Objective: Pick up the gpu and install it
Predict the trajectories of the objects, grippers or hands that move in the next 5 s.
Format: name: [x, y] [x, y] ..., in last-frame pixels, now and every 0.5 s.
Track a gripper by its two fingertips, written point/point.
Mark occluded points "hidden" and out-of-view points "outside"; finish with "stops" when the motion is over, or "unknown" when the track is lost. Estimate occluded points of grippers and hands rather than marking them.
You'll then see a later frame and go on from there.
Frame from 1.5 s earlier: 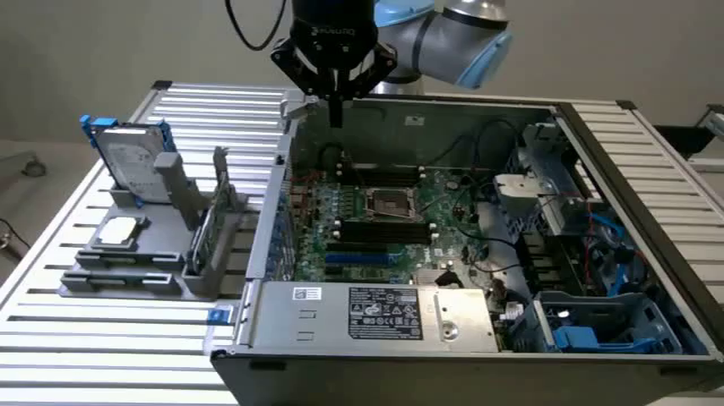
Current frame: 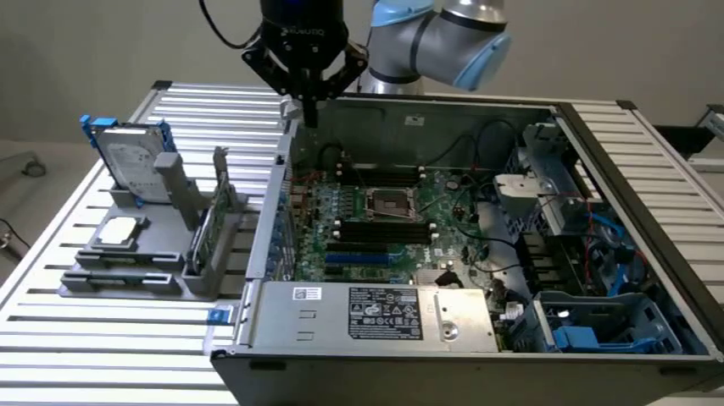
gripper: [311, 123]/[311, 123] [290, 124]/[290, 124] [269, 125]/[269, 125] [248, 127]/[248, 127] [229, 129]/[229, 129] [211, 130]/[210, 130] [202, 134]/[202, 134] [200, 140]/[199, 140] [196, 145]/[195, 145] [188, 148]/[187, 148] [187, 148]/[186, 148]

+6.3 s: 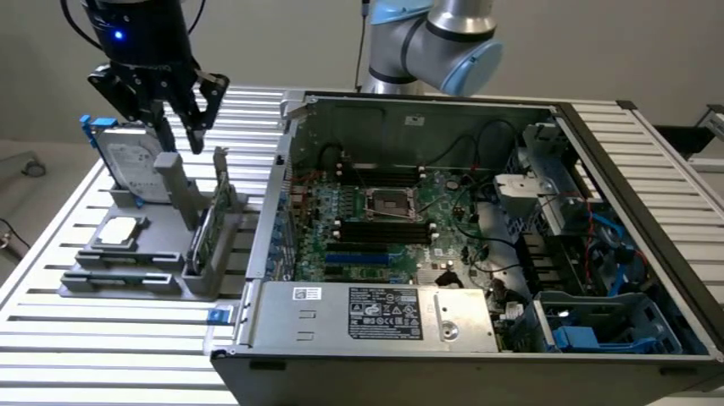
gripper: [196, 150]/[173, 148] [199, 156]/[172, 153] [201, 161]/[175, 159] [202, 167]/[176, 165] [204, 172]/[178, 171] [206, 178]/[180, 178] [204, 192]/[178, 192] [205, 202]/[179, 202] [208, 207]/[182, 207] [213, 212]/[188, 211] [216, 216]/[191, 216]

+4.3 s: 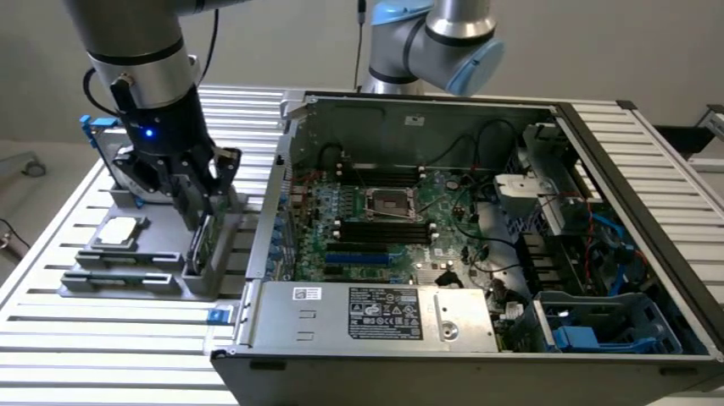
gripper: [211, 210]/[186, 209] [215, 215]/[190, 214] [217, 218]/[192, 217] [219, 219]/[195, 217] [217, 220]/[194, 219] [219, 222]/[196, 221] [215, 223]/[200, 222] [214, 223]/[202, 222] [214, 223]/[202, 222] [214, 223]/[202, 222] [211, 215]/[199, 215]

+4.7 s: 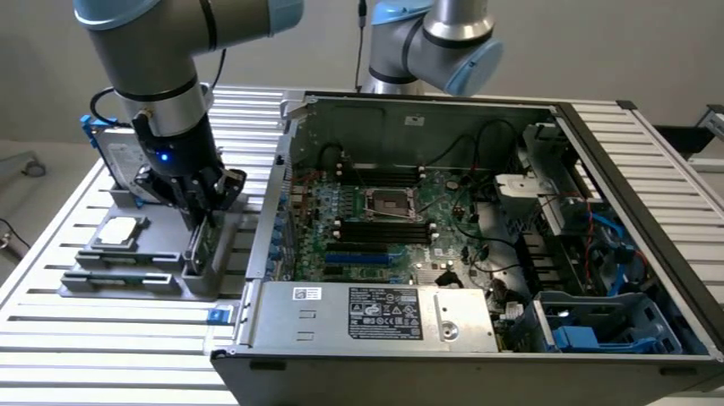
graphics card: [208, 226] [202, 216] [194, 205] [184, 193] [175, 180] [171, 167] [173, 156] [188, 152] [203, 147] [218, 143] [237, 141]
gripper: [213, 221]/[201, 221] [209, 211]/[197, 211] [202, 200]/[189, 199] [193, 188]/[179, 187] [184, 174]/[171, 174] [179, 160]/[165, 159] [179, 146]/[165, 145] [193, 135]/[178, 134] [211, 131]/[196, 129] [229, 126]/[214, 125] [248, 122]/[233, 121]

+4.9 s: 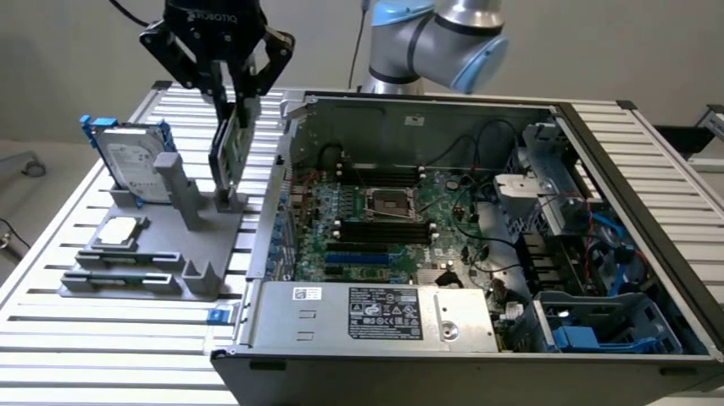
graphics card: [233, 141] [253, 139] [273, 139] [293, 140] [316, 145] [339, 153] [361, 160] [380, 166] [391, 169] stops
gripper: [244, 123]/[229, 122] [265, 122]/[249, 121] [285, 123]/[270, 122] [306, 125]/[291, 123] [328, 130]/[313, 129] [349, 137]/[334, 136] [369, 144]/[354, 143] [388, 151]/[374, 150] [396, 152]/[382, 151] stops

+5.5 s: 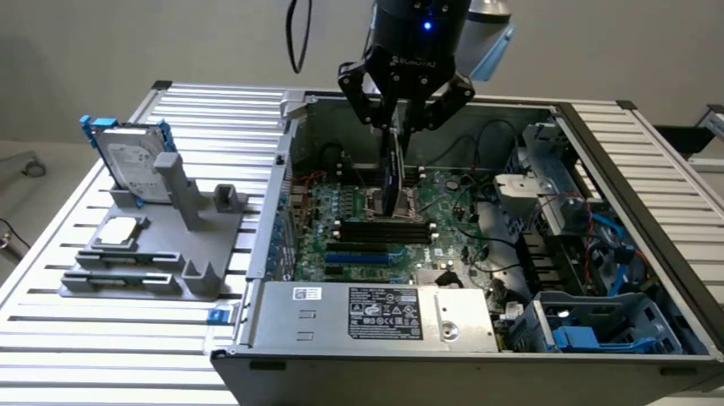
graphics card: [393, 169] [396, 172] [399, 176] [401, 179] [402, 181] stops
gripper: [398, 153]/[384, 152] [405, 155]/[391, 155] [404, 160]/[390, 160] [403, 164]/[390, 165] [403, 167]/[390, 169] [404, 168]/[391, 171] [404, 169]/[393, 172] [405, 170]/[394, 174] stops

